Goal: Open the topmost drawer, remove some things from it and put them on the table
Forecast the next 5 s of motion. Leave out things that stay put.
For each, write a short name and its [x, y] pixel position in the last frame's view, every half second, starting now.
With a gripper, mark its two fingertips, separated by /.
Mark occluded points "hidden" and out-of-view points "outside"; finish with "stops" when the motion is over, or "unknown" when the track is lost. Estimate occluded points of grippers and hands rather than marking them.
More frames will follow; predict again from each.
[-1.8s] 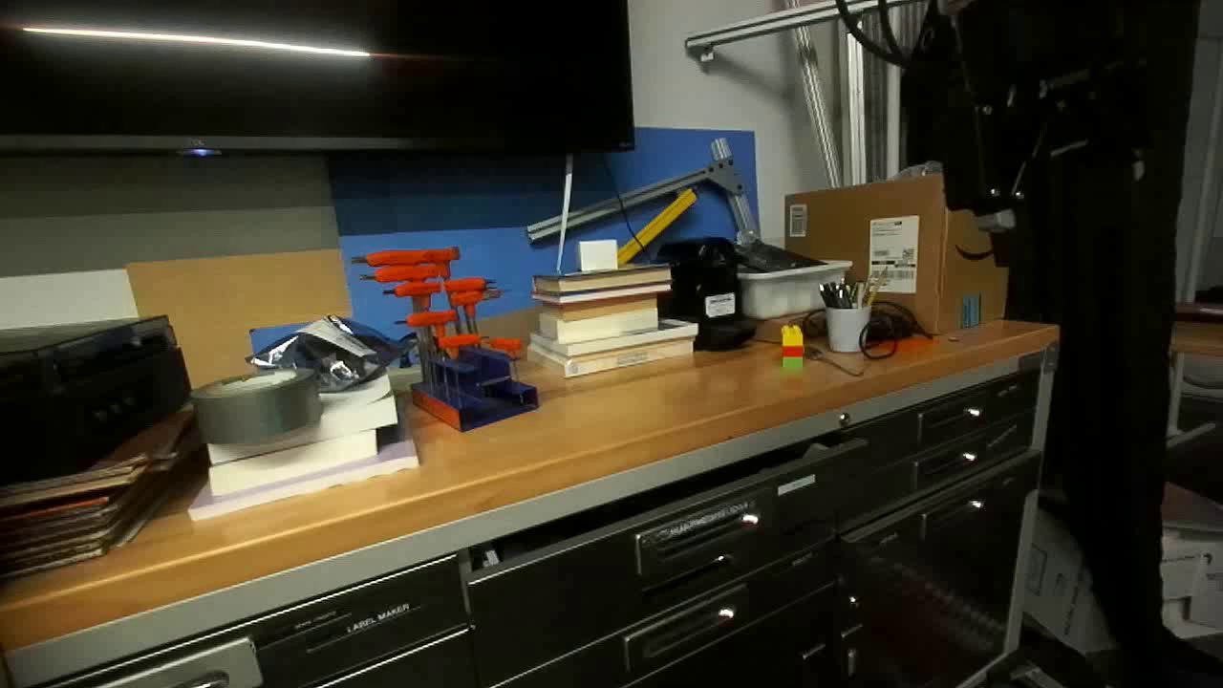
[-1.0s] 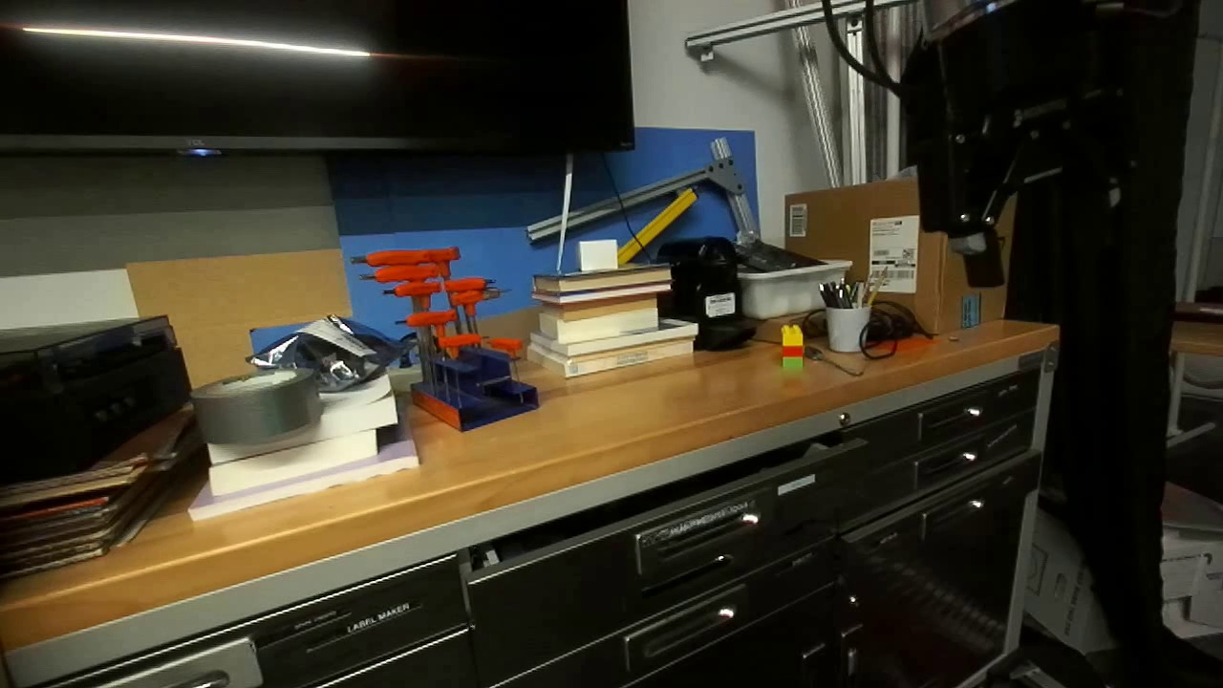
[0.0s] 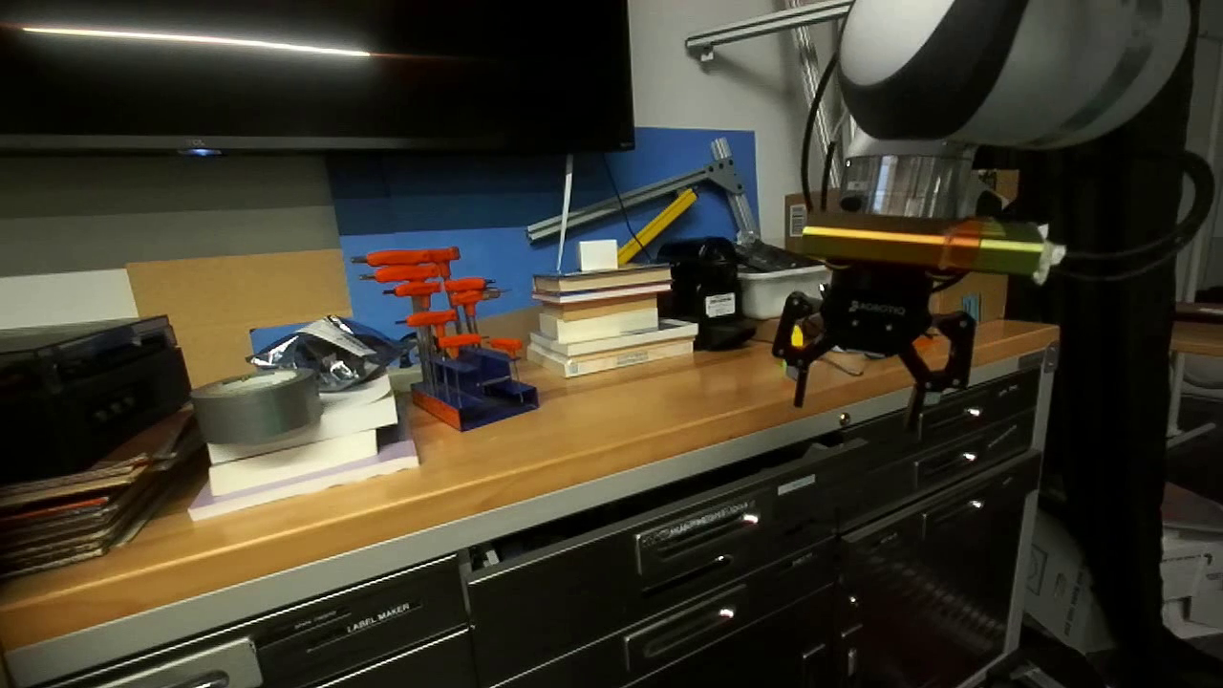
black metal drawer: [669, 554] [669, 554] [669, 554] [669, 554] [669, 554] [670, 554] [676, 560] [695, 571] [736, 578] [784, 583] [803, 585]
boxy black plastic mount: hidden hidden hidden hidden hidden hidden hidden [707, 501] [738, 520] [784, 549] [803, 560]
long black plastic bracket: hidden hidden hidden hidden hidden hidden hidden [678, 539] [707, 564] [750, 601] [768, 619]
small black plastic clip: hidden hidden hidden hidden hidden hidden hidden [740, 531] [776, 554] [831, 588] [854, 602]
gripper: [908, 423]/[805, 404] [839, 463]/[763, 423] [806, 501]/[741, 457] [784, 505]/[725, 462] [774, 521]/[717, 478] [772, 537]/[717, 492] [817, 535]/[756, 496] [908, 541]/[833, 516] [1015, 550]/[921, 533] [1109, 541]/[994, 526] [997, 499]/[889, 488]

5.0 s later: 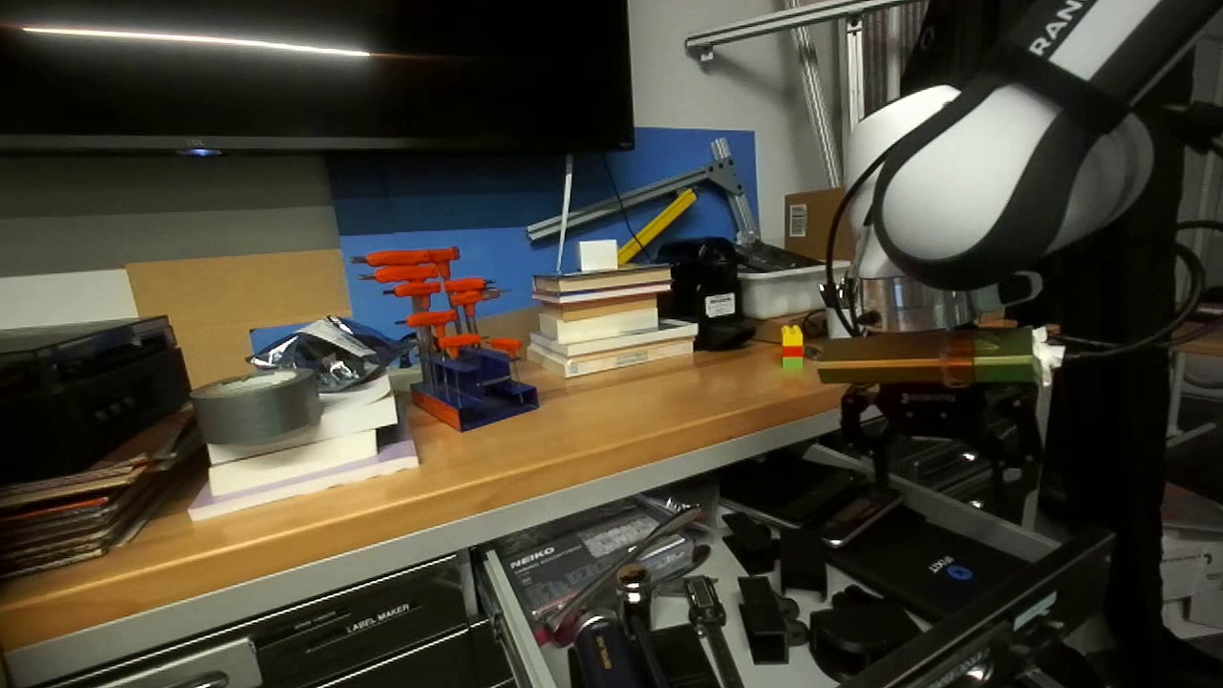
boxy black plastic mount: [803, 560] [803, 560] [803, 560] [803, 560] [802, 559] [801, 557] [800, 555] [799, 551] [791, 534] [762, 478] [734, 423]
gripper: [997, 499]/[889, 488] [884, 530]/[782, 513] [844, 570]/[749, 559] [822, 566]/[738, 561] [833, 560]/[753, 558] [849, 549]/[770, 549] [847, 556]/[769, 559] [833, 570]/[779, 573] [827, 571]/[777, 574] [813, 554]/[758, 559] [792, 453]/[736, 455]

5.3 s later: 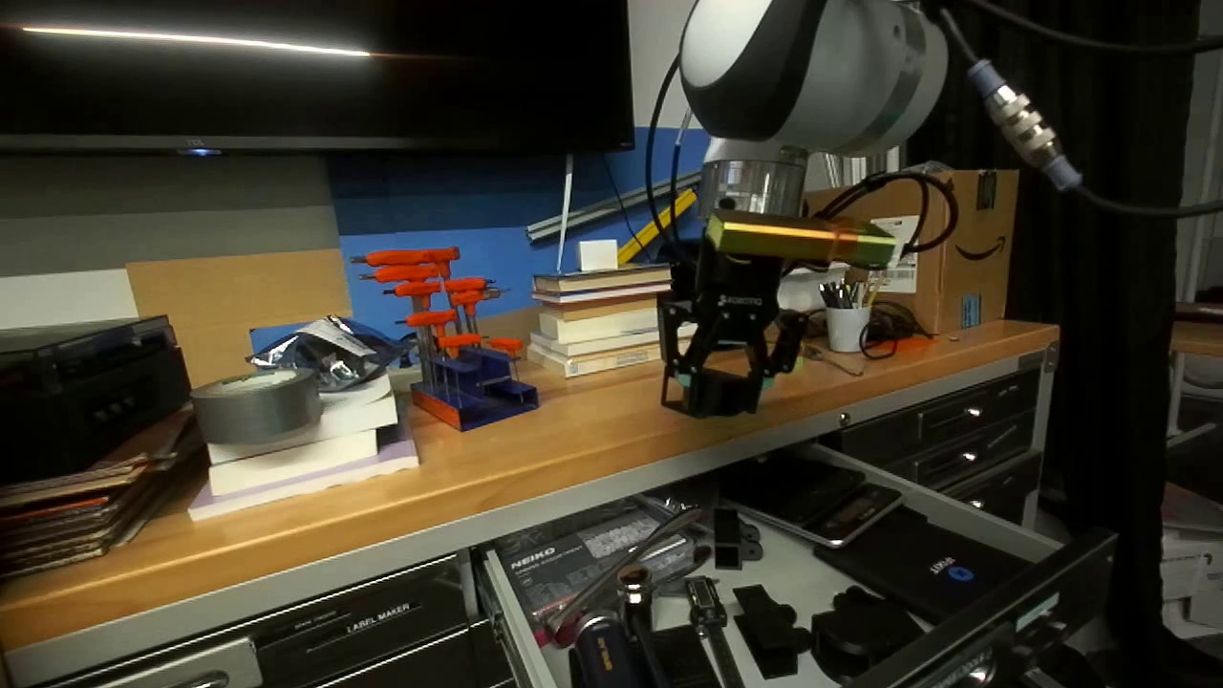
boxy black plastic mount: [719, 394] [626, 409] [544, 422] [529, 416] stops
gripper: [747, 411]/[694, 410] [642, 416]/[593, 415] [566, 432]/[519, 434] [556, 429]/[512, 434] [576, 421]/[511, 433] [608, 398]/[540, 412] [705, 383]/[631, 397] [799, 436]/[719, 451] [835, 517]/[749, 526] [824, 581]/[733, 580] [804, 611]/[716, 612]

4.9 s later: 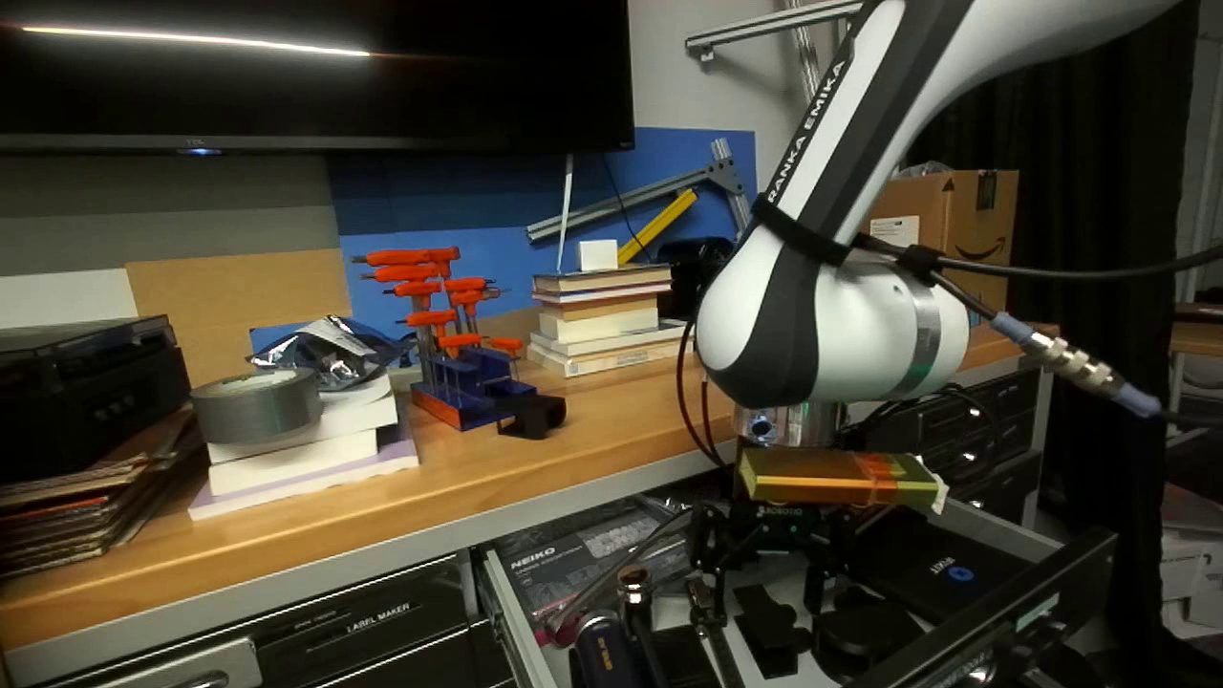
long black plastic bracket: [770, 629] [770, 629] [770, 629] [772, 623] [761, 577] [725, 482] [681, 400] [636, 402] [590, 404] [583, 402] [601, 397]
gripper: [807, 609]/[719, 609] [798, 630]/[712, 632] [802, 642]/[720, 644] [785, 639]/[749, 641] [770, 591]/[739, 592] [744, 480]/[713, 481] [686, 396]/[657, 396] [632, 392]/[606, 393] [592, 411]/[568, 412] [587, 402]/[565, 404] [618, 391]/[596, 395]

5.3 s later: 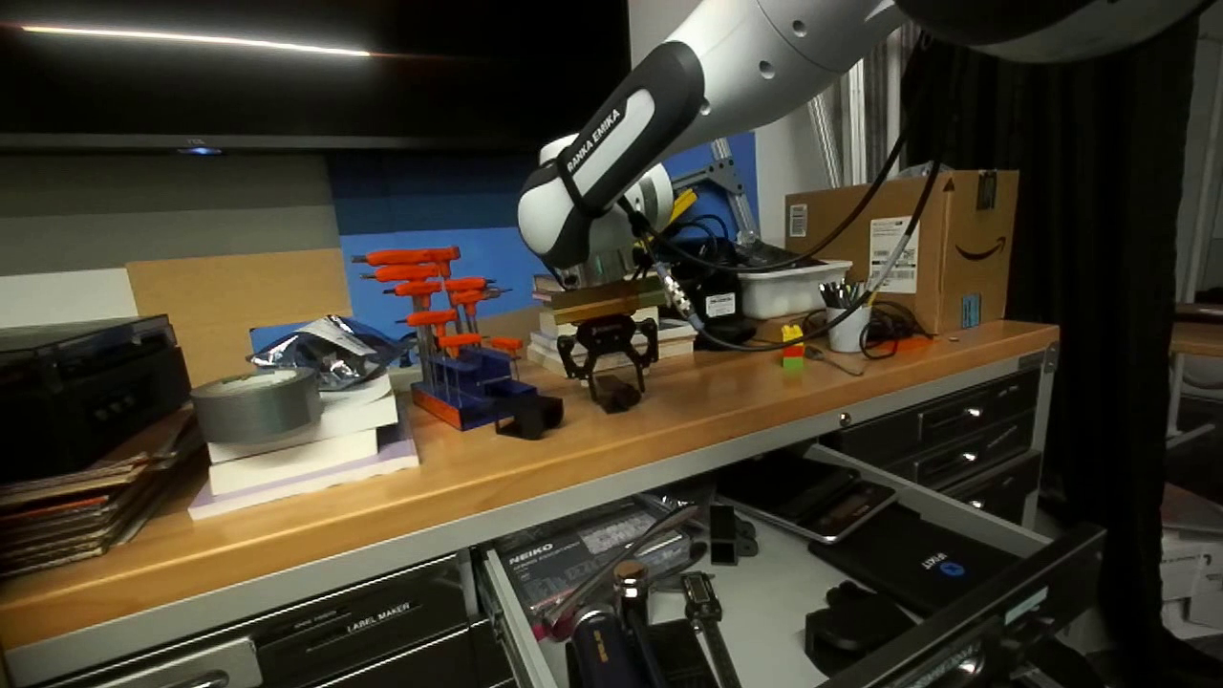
small black plastic clip: [847, 596] [847, 596] [847, 596] [847, 596] [847, 596] [847, 596] [847, 596] [847, 596] [845, 597] [830, 600] [813, 583]
gripper: [641, 389]/[599, 398] [689, 372]/[628, 385] [768, 375]/[698, 390] [816, 449]/[741, 464] [826, 510]/[753, 527] [832, 550]/[761, 563] [846, 581]/[777, 596] [854, 591]/[785, 607] [854, 597]/[794, 611] [840, 600]/[816, 606] [823, 588]/[798, 591]

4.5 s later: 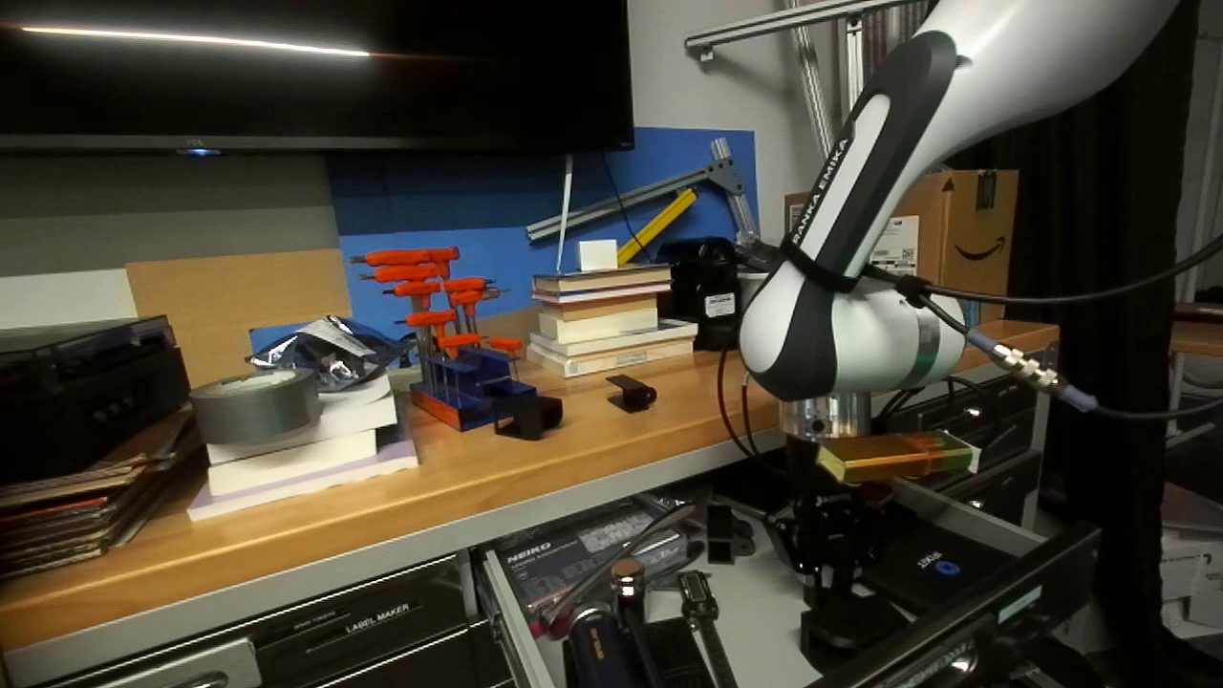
small black plastic clip: [831, 600] [816, 588] [781, 514] [742, 420] [709, 359] [692, 354] stops
gripper: [841, 601]/[816, 606] [826, 590]/[801, 594] [781, 515]/[756, 518] [743, 414]/[719, 416] [722, 348]/[701, 350] [699, 351]/[682, 349] [700, 351]/[684, 350] [708, 353]/[680, 350] [719, 353]/[671, 349] [710, 338]/[656, 339] [764, 307]/[694, 315]

